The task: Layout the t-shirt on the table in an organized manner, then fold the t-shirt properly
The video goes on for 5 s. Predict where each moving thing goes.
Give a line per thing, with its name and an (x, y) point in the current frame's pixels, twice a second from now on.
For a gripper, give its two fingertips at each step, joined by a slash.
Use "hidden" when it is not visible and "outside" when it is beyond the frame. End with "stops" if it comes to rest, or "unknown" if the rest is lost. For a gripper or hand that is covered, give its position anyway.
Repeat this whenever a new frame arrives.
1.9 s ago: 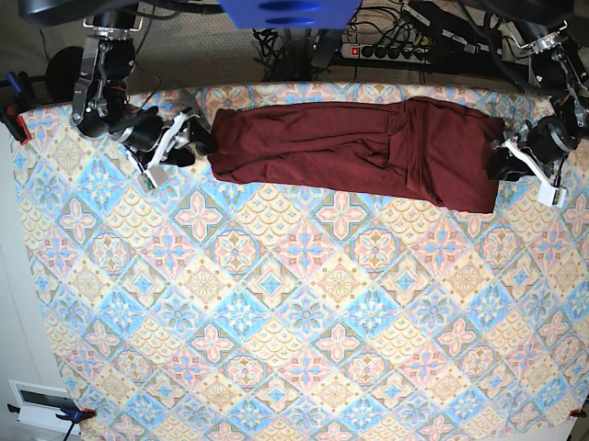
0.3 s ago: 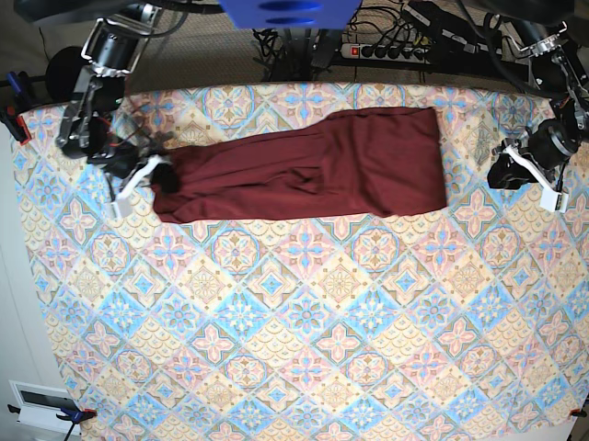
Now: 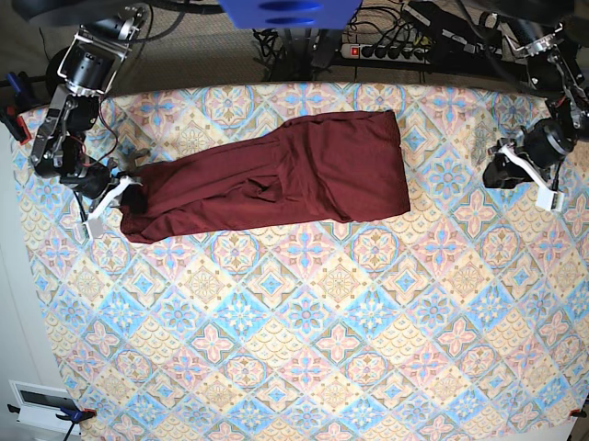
dark red t-shirt: (282, 178) (308, 174) (331, 173) (335, 172) (340, 171) (336, 170) stops
robot's left gripper: (497, 189)/(486, 187) (492, 186)/(480, 185) (489, 186)/(478, 184) (489, 186)/(478, 184) (489, 186)/(478, 185) (479, 185)/(468, 183) (476, 189)/(464, 187) (394, 190)/(383, 180) (363, 177)/(352, 167) (397, 220)/(396, 220) (376, 206)/(373, 203)
robot's right gripper: (145, 202)/(143, 202) (229, 215)/(228, 216) (326, 199)/(325, 201) (358, 177)/(356, 179) (392, 146)/(390, 154) (379, 199)/(373, 210) (382, 185)/(376, 196) (298, 187)/(291, 197) (291, 194)/(283, 203) (286, 195)/(279, 204) (300, 180)/(293, 189)

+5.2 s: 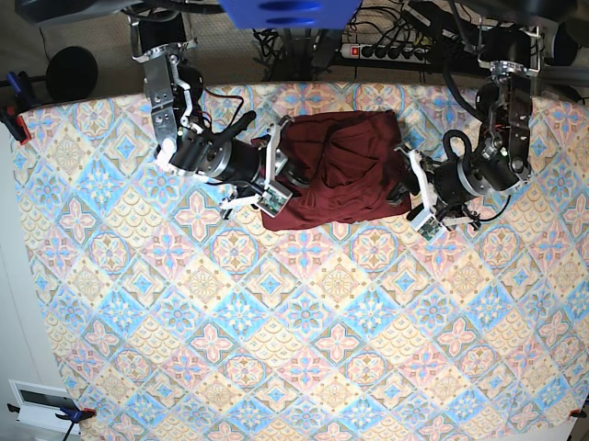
robot's left gripper: (403, 216)/(387, 199) (373, 201)/(356, 179) (360, 191)/(345, 169) (366, 197)/(360, 187) (377, 204)/(376, 202) (410, 212)/(408, 211) (405, 221)/(387, 203) (419, 175)/(398, 159) (385, 157)/(365, 140) (345, 147)/(343, 145) (390, 146)/(388, 145)
robot's right gripper: (300, 179)/(293, 188) (300, 179)/(293, 188) (300, 179)/(293, 188) (301, 179)/(294, 188) (301, 179)/(294, 188) (302, 177)/(295, 186) (315, 148)/(308, 159) (269, 175)/(262, 184) (266, 179)/(258, 188) (266, 179)/(259, 188) (279, 165)/(273, 175)

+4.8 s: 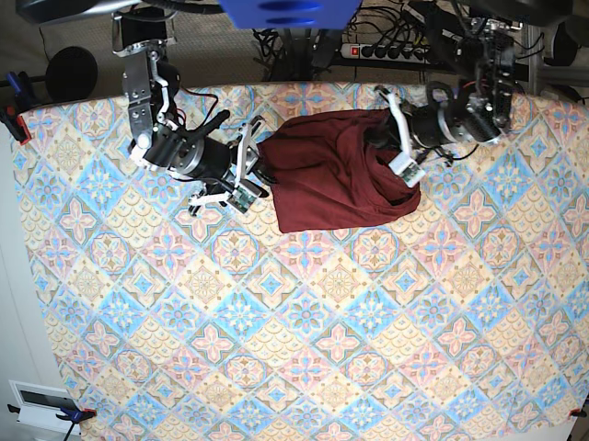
robot's left gripper: (371, 142)/(370, 141) (396, 134)/(395, 133) (406, 131)/(405, 130) (407, 131)/(406, 130) (409, 131)/(408, 130) (424, 137)/(410, 123) (430, 165)/(417, 157) (344, 142)/(337, 136) (337, 135)/(331, 129) (392, 140)/(386, 134) (376, 144)/(376, 143)
robot's right gripper: (267, 179)/(260, 188) (285, 155)/(279, 165) (283, 150)/(277, 160) (279, 139)/(274, 148) (268, 115)/(265, 123) (261, 138)/(256, 147) (280, 194)/(275, 202) (305, 191)/(301, 198) (297, 210)/(293, 217) (295, 227)/(291, 232) (285, 233)/(284, 234)

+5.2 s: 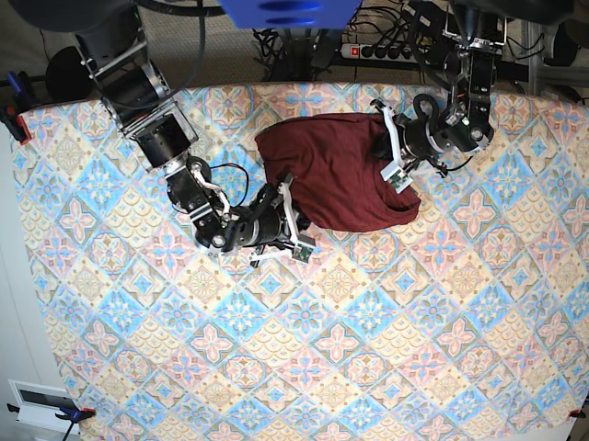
dark red t-shirt: (337, 173) (321, 185) (312, 199) (307, 214) (307, 217) (308, 217) (308, 217) (308, 217) (308, 218) (291, 223) (222, 239)
robot's left gripper: (369, 152)/(369, 152) (364, 196)/(364, 195) (325, 241)/(325, 240) (366, 275)/(365, 274) (323, 266)/(323, 266) (338, 253)/(337, 253) (357, 274)/(356, 274) (448, 246)/(447, 245) (483, 204)/(482, 204) (490, 204)/(489, 204) (489, 204)/(488, 204)
robot's right gripper: (300, 216)/(299, 218) (279, 178)/(278, 180) (237, 160)/(236, 162) (236, 186)/(235, 188) (261, 188)/(260, 190) (258, 177)/(257, 179) (269, 193)/(268, 195) (364, 176)/(364, 177) (364, 195)/(364, 196) (329, 211)/(329, 211) (248, 234)/(248, 234)

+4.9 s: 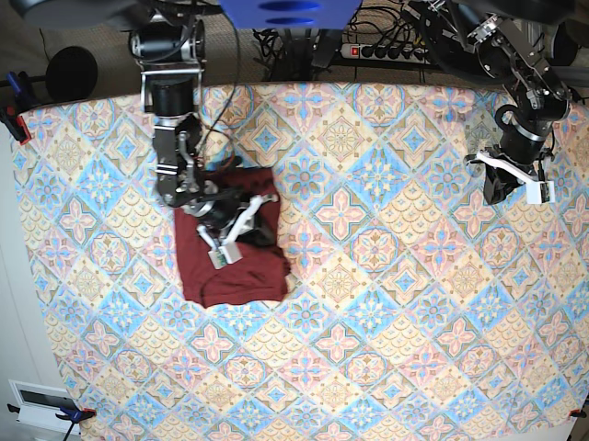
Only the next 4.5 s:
dark red t-shirt: (229, 238) (195, 241) (189, 240) stops
robot's left gripper: (489, 204)/(488, 204) (485, 203)/(484, 203) (484, 201)/(483, 201) (484, 176)/(483, 176) (502, 94)/(501, 94) (488, 36)/(487, 36) (421, 22)/(420, 22) (361, 31)/(360, 31) (352, 38)/(351, 38) (352, 44)/(352, 44)
robot's right gripper: (264, 231)/(264, 231) (228, 237)/(228, 237) (235, 217)/(235, 217) (215, 169)/(215, 169) (145, 93)/(145, 93) outside (192, 15)/(192, 15) (219, 34)/(219, 34) (198, 31)/(198, 31) (183, 32)/(183, 32)

